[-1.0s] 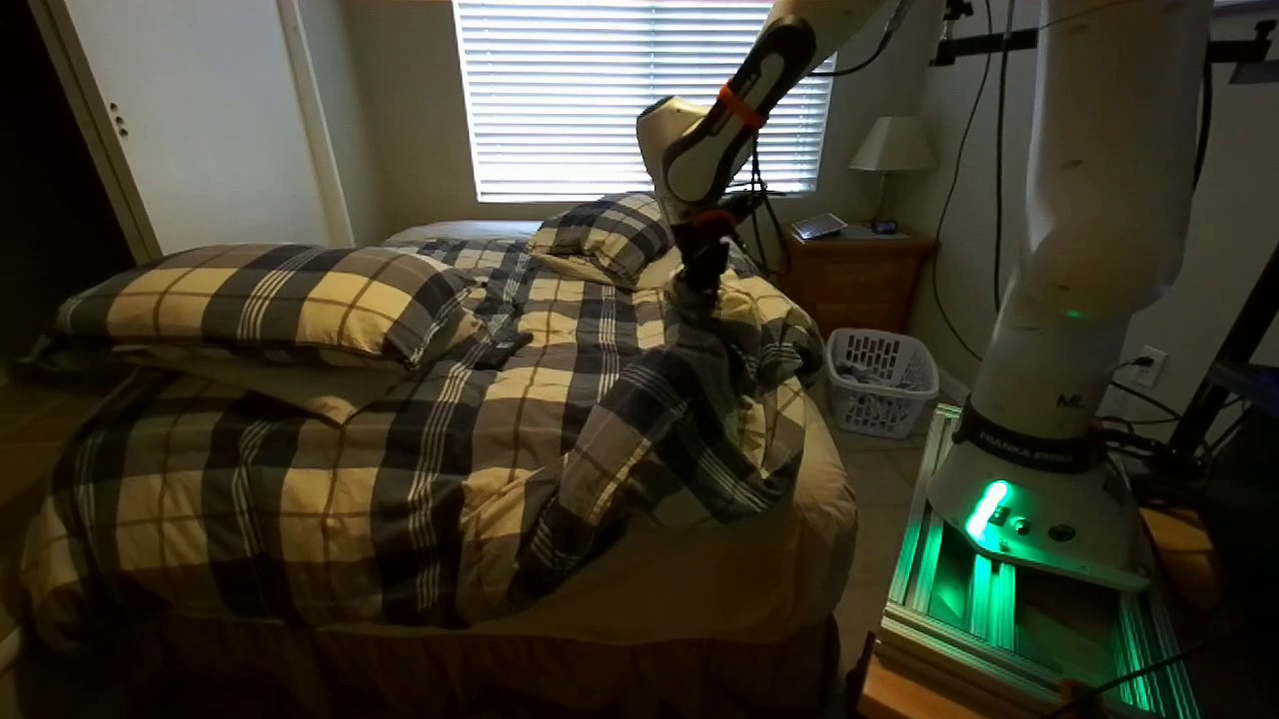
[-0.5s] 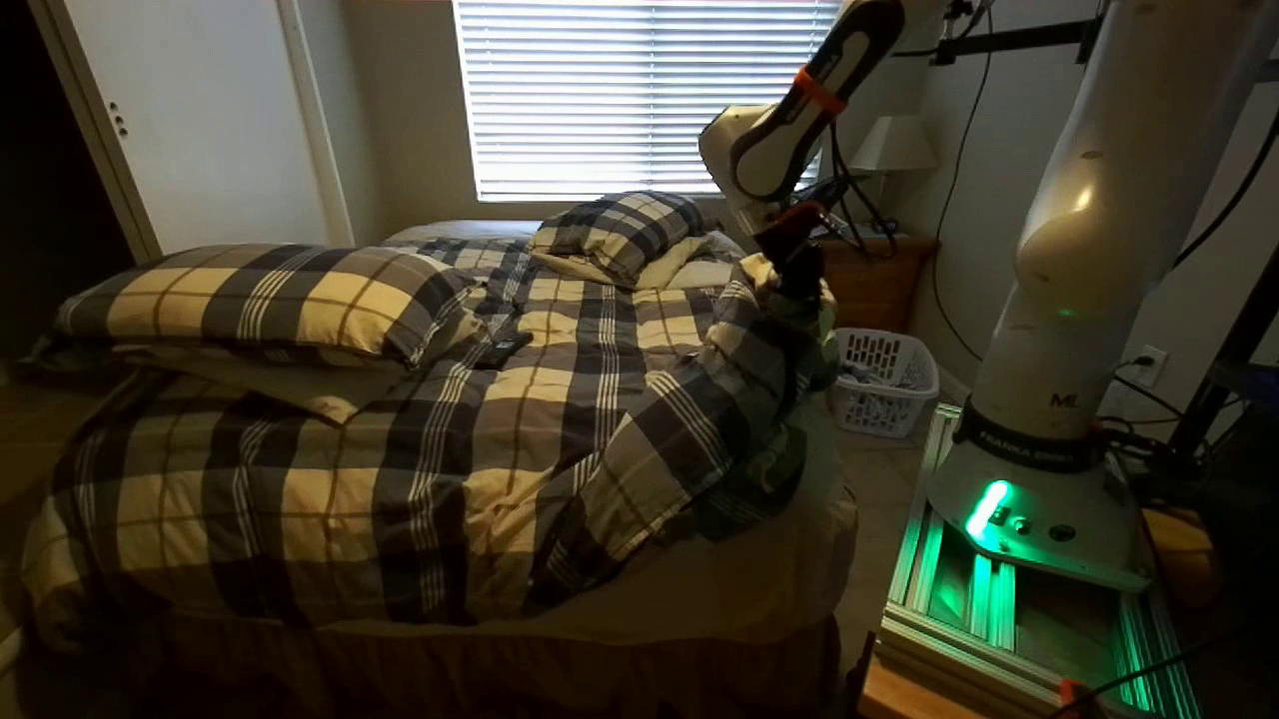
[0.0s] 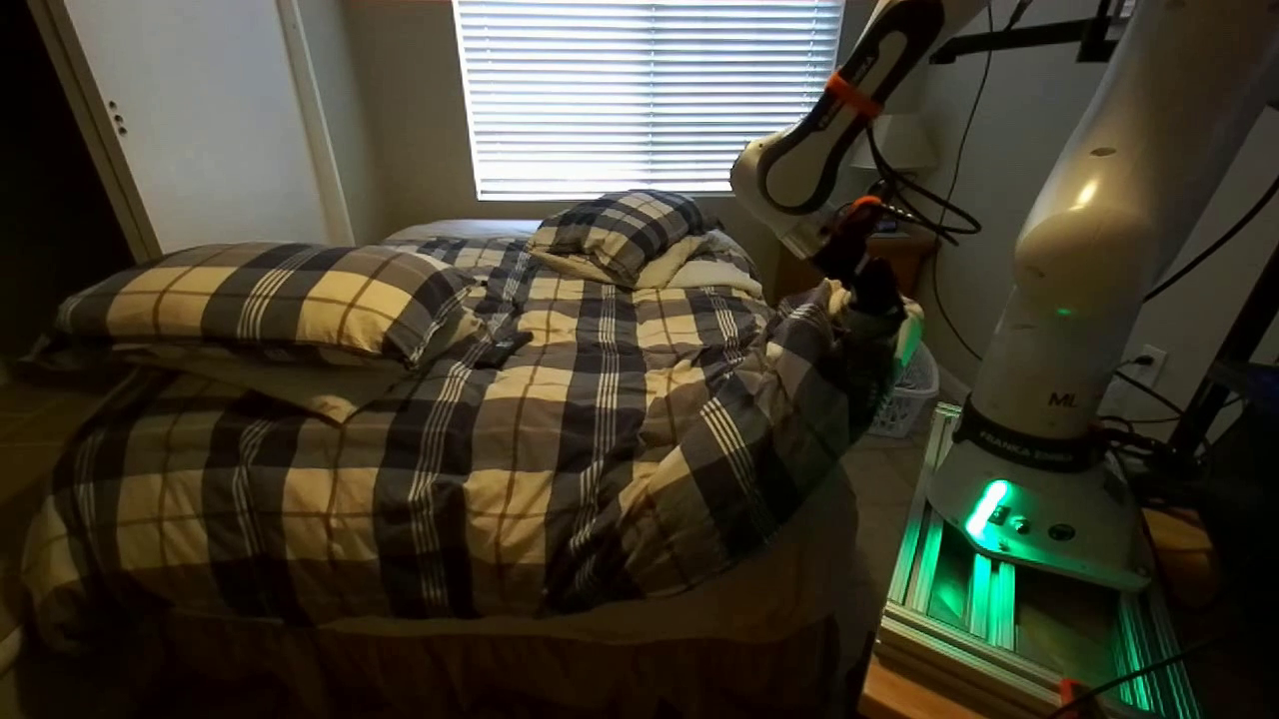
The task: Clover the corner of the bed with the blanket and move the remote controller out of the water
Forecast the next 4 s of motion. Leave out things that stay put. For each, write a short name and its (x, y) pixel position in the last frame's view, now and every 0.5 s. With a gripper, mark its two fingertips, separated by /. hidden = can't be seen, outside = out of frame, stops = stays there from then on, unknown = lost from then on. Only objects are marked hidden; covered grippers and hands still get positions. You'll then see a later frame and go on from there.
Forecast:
gripper: (907, 316)/(906, 318) (960, 305)/(956, 314) (955, 280)/(942, 308) (898, 275)/(870, 306) (835, 289)/(799, 310) (822, 262)/(782, 278) (842, 223)/(796, 238) (842, 209)/(796, 222) (842, 209)/(796, 222)

